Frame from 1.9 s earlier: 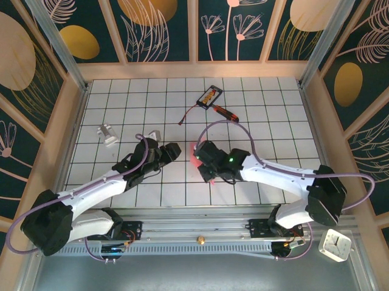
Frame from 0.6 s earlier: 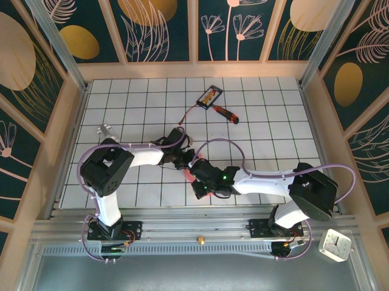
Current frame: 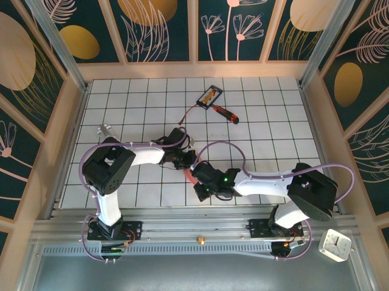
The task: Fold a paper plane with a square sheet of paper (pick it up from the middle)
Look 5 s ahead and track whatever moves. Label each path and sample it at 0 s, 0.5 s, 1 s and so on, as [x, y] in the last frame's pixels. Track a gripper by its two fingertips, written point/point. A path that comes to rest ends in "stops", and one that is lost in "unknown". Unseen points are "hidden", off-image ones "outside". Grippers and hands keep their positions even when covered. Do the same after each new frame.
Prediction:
robot's right gripper: [198, 189]/[199, 189] [199, 190]/[200, 189] [200, 191]/[202, 190] [201, 189]/[201, 189] [203, 181]/[203, 181] [202, 177]/[202, 176] [201, 180]/[202, 180] [202, 182]/[203, 181] [202, 179]/[203, 179] stops

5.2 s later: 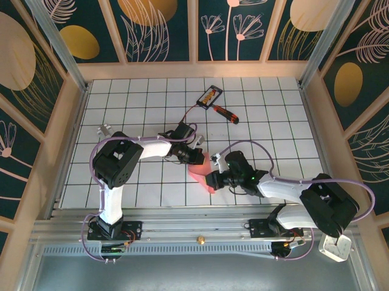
robot's left gripper: [203, 163]/[203, 163] [203, 163]/[203, 163] [203, 163]/[203, 163] [203, 163]/[203, 163] [202, 162]/[205, 162] [196, 154]/[202, 154] [197, 156]/[198, 156] [201, 156]/[201, 156] [201, 156]/[201, 156] [198, 152]/[202, 153] [202, 163]/[202, 162]

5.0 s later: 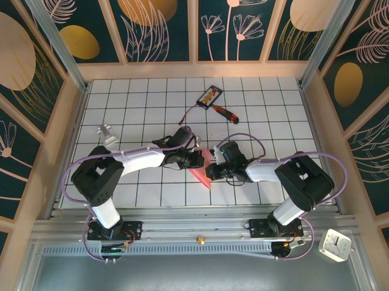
robot's left gripper: [202, 164]/[202, 164] [198, 173]/[198, 173] [198, 173]/[198, 173] [205, 180]/[205, 180] [207, 179]/[207, 179] [207, 180]/[208, 180] [206, 184]/[206, 184] [207, 183]/[207, 183] [208, 184]/[208, 184] [206, 186]/[207, 186] [207, 189]/[207, 188]

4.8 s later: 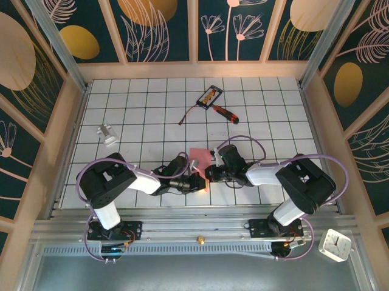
robot's left gripper: [206, 187]/[207, 187] [207, 189]/[208, 189] [209, 196]/[209, 196] [197, 170]/[197, 169] [199, 170]/[199, 170] [195, 172]/[195, 172] stops
robot's right gripper: [206, 174]/[206, 174] [206, 174]/[206, 174] [206, 174]/[206, 174] [206, 174]/[206, 174] [206, 174]/[206, 174] [205, 175]/[205, 175] [205, 175]/[205, 175] [205, 175]/[205, 175] [206, 175]/[208, 174] [203, 174]/[205, 174] [197, 181]/[197, 181]

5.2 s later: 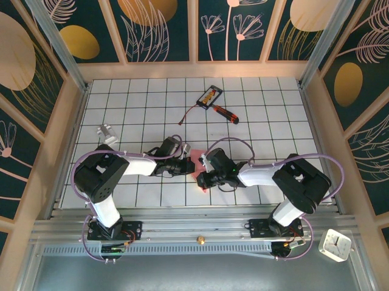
robot's left gripper: [194, 170]/[194, 170] [193, 170]/[194, 170] [193, 170]/[194, 170] [193, 170]/[194, 170] [193, 171]/[194, 170] [193, 170]/[193, 170] [189, 169]/[191, 169] [195, 178]/[195, 178] [189, 174]/[189, 174] [193, 172]/[193, 172] [189, 171]/[189, 171]
robot's right gripper: [198, 182]/[198, 182] [200, 188]/[200, 188] [201, 186]/[201, 186] [200, 186]/[200, 186] [207, 193]/[208, 193] [198, 180]/[198, 180] [201, 183]/[201, 183] stops

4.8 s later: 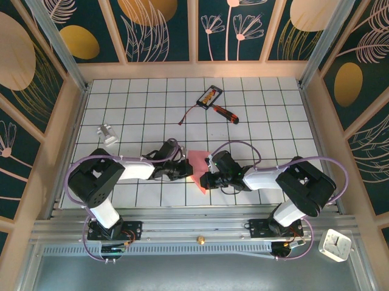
robot's left gripper: [192, 173]/[192, 173] [186, 169]/[187, 169] [181, 165]/[184, 164] [185, 170]/[191, 168] [186, 173]/[192, 171] [187, 173]/[194, 171] [188, 176]/[195, 173] [192, 174]/[199, 172] [192, 172]/[198, 171] [193, 172]/[196, 171] [195, 170]/[195, 170]
robot's right gripper: [201, 184]/[201, 183] [201, 184]/[201, 184] [205, 186]/[206, 186] [212, 174]/[217, 174] [210, 177]/[215, 177] [206, 176]/[206, 175] [208, 177]/[208, 177] stops

